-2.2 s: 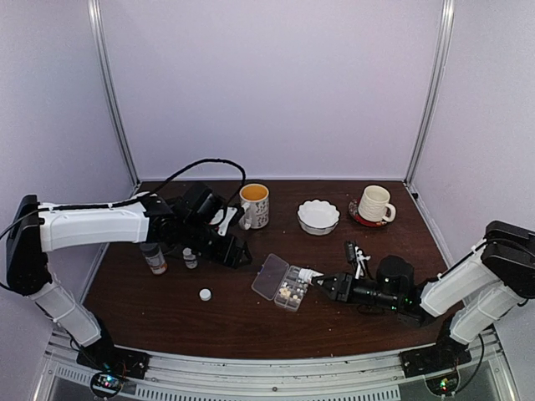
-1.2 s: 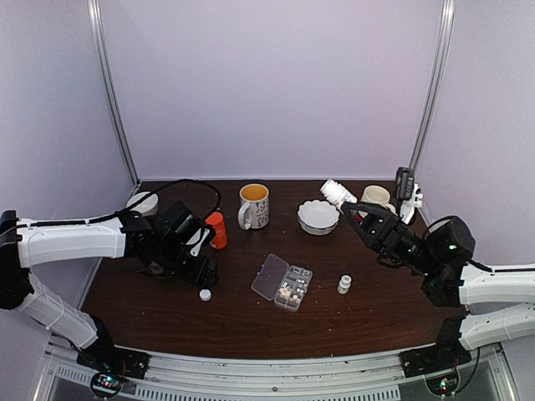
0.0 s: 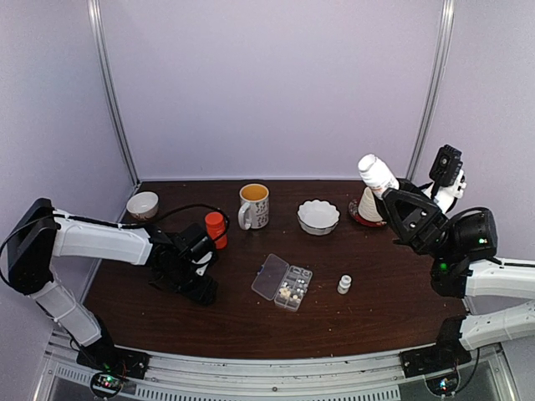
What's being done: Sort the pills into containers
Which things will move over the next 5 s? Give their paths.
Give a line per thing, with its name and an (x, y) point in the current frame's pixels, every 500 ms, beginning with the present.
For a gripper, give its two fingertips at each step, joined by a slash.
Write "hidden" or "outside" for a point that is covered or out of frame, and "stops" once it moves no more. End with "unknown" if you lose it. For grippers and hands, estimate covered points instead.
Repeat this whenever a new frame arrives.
white pill bottle with barcode label: (379, 175) (354, 185) (329, 194) (303, 201) (270, 194) (243, 189) (240, 194) (238, 200) (241, 207) (244, 208) (246, 209)
white bottle cap: hidden hidden hidden (223, 191) (223, 187) (222, 184) (220, 189) (220, 194) (225, 202) (228, 203) (230, 203)
robot's left gripper: (194, 292)/(213, 300) (200, 291)/(208, 295) (210, 266)/(218, 269) (224, 190)/(226, 188) (226, 185)/(224, 181) (227, 185)/(223, 180) (222, 184)/(217, 179) (224, 195)/(221, 189) (228, 205)/(228, 198) (235, 192)/(234, 192) (233, 198)/(230, 212)
robot's right gripper: (387, 191)/(375, 179) (391, 192)/(378, 180) (359, 207)/(350, 197) (309, 213)/(306, 201) (264, 204)/(265, 193) (250, 201)/(252, 190) (241, 205)/(244, 192) (243, 215)/(248, 200) (246, 222)/(252, 207) (249, 210)/(253, 202) (252, 216)/(251, 216)

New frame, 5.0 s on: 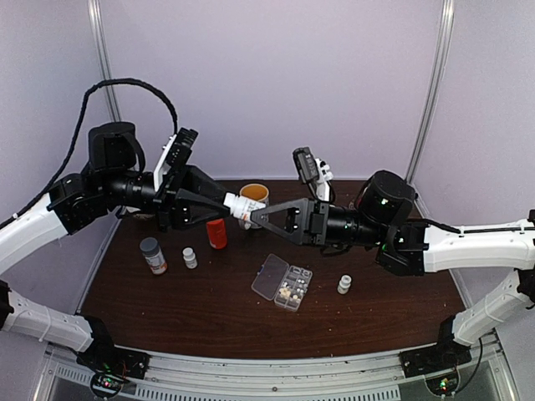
white pill bottle with barcode label: (246, 209) (247, 203) (278, 200) (272, 200) (258, 207) (249, 210) (247, 210) (248, 209) (247, 210) (240, 214) (234, 219)
white bottle cap: (230, 203) (230, 197) (262, 194) (257, 197) (243, 204) (234, 207) (232, 207) (233, 206) (231, 207) (224, 211) (218, 215)
robot's left gripper: (233, 199)/(229, 213) (235, 204)/(226, 234) (220, 173)/(220, 217) (217, 187)/(217, 185) (228, 207)/(227, 192) (231, 211)/(228, 195) (234, 215)/(233, 206) (235, 216)/(234, 211) (235, 209)/(233, 209) (231, 195)/(228, 209) (224, 206)/(220, 224)
robot's right gripper: (252, 216)/(251, 216) (258, 208)/(253, 211) (287, 209)/(286, 204) (279, 215)/(283, 199) (268, 219)/(273, 200) (255, 226)/(260, 207) (253, 224)/(258, 206) (252, 227)/(257, 209) (251, 220)/(255, 208) (247, 210)/(248, 209) (244, 221)/(241, 225)

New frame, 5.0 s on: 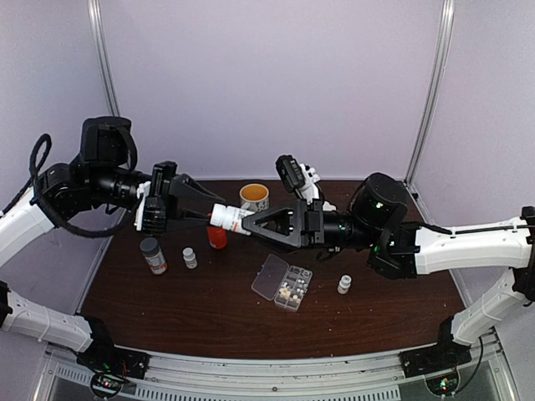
white pill bottle with barcode label: (233, 219) (241, 216) (288, 190) (271, 195) (256, 203) (253, 209) (253, 210) (250, 211) (254, 219) (212, 258) (178, 282)
white bottle cap: (217, 216) (226, 212) (272, 185) (255, 191) (240, 200) (237, 206) (237, 208) (234, 208) (238, 214) hidden hidden
robot's left gripper: (224, 206)/(220, 224) (230, 200)/(227, 224) (215, 166)/(215, 211) (229, 186)/(222, 188) (240, 206)/(233, 197) (241, 208)/(235, 201) (240, 213)/(238, 210) (236, 211)/(235, 209) (241, 216)/(241, 214) (206, 248)/(213, 250) (165, 282)/(174, 284)
robot's right gripper: (244, 221)/(240, 226) (252, 216)/(248, 223) (295, 201)/(295, 193) (286, 211)/(291, 193) (261, 219)/(266, 199) (260, 223)/(265, 204) (259, 225)/(265, 206) (254, 226)/(259, 209) (254, 244)/(267, 206) (283, 259)/(301, 213) (285, 269)/(304, 227)

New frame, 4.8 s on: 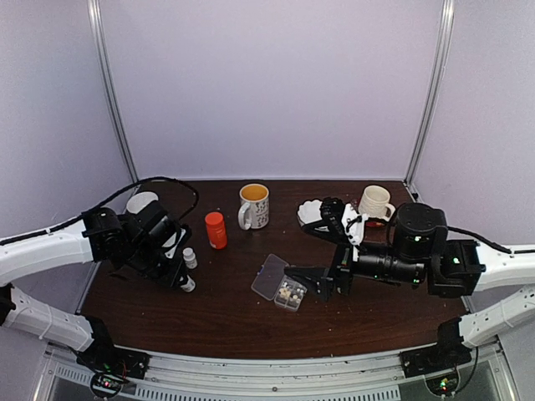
white pill bottle with barcode label: (186, 282) (171, 282) stops
small white pill bottle: hidden hidden (344, 284) (344, 284) (344, 284) (344, 284) (344, 284) (343, 284) (342, 284) (339, 280) (327, 266)
robot's left gripper: (176, 276)/(185, 280) (162, 279)/(171, 281) (161, 274)/(181, 279) (159, 248)/(191, 255) (161, 237)/(190, 241) (156, 237)/(180, 241) (155, 240)/(179, 245) (156, 242)/(180, 248) stops
robot's right gripper: (285, 271)/(304, 228) (288, 274)/(307, 232) (294, 268)/(316, 233) (330, 257)/(363, 249) (334, 273)/(355, 270) (336, 281)/(351, 278) (337, 282)/(354, 279) (336, 276)/(353, 274) (338, 280)/(352, 278) (338, 280)/(350, 278) (340, 277)/(348, 276)

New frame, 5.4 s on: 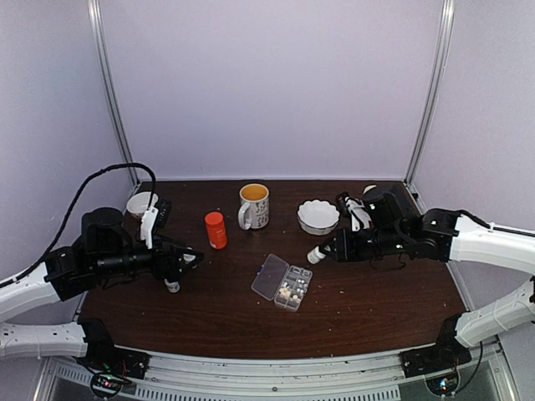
small white pill bottle: (318, 254) (295, 229) (284, 216) (279, 213) (279, 208) (280, 204) (288, 205) (290, 217) (288, 212) (286, 207) (271, 202)
robot's left gripper: (186, 245)/(203, 256) (241, 219)/(256, 257) (262, 201)/(275, 238) (267, 204)/(275, 227) (269, 207)/(274, 223) (274, 199)/(276, 212) (283, 205)/(281, 211) (286, 217)/(283, 221) (289, 219)/(287, 222) (288, 212)/(285, 215) (265, 197)/(265, 205)
robot's right gripper: (321, 249)/(328, 249) (302, 222)/(305, 224) (294, 208)/(296, 212) (288, 210)/(290, 213) (287, 209)/(288, 212) (294, 201)/(295, 198) (301, 209)/(302, 199) (305, 225)/(306, 210) (308, 227)/(309, 213) (314, 249)/(319, 189) (319, 228)/(334, 192)

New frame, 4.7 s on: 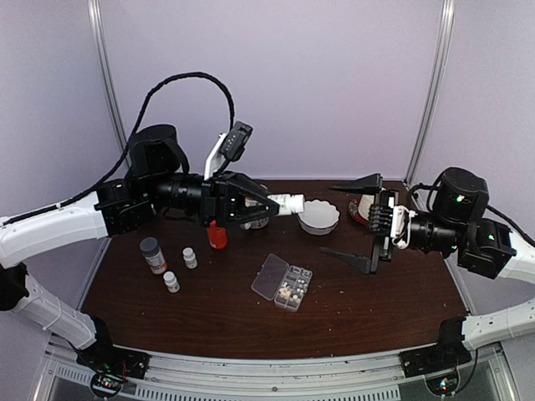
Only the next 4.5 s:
small white pill bottle: (285, 205) (268, 203) (262, 209) (260, 214) (259, 218) (259, 217) (264, 205) (275, 204) (281, 207) (286, 212)
robot's left gripper: (280, 204)/(277, 209) (262, 199)/(264, 208) (254, 202)/(257, 214) (252, 207)/(254, 220) (253, 213)/(254, 227) (253, 213)/(254, 228) (258, 194)/(259, 206) (270, 202)/(268, 211) (277, 205)/(273, 210) (282, 213)/(278, 214)
robot's right gripper: (321, 250)/(330, 187) (310, 211)/(326, 201) (305, 219)/(313, 232) (279, 217)/(285, 228) (269, 212)/(272, 220) (270, 214)/(271, 220) (278, 196)/(280, 193) (290, 208)/(291, 193) (298, 212)/(298, 195) (303, 219)/(302, 204)

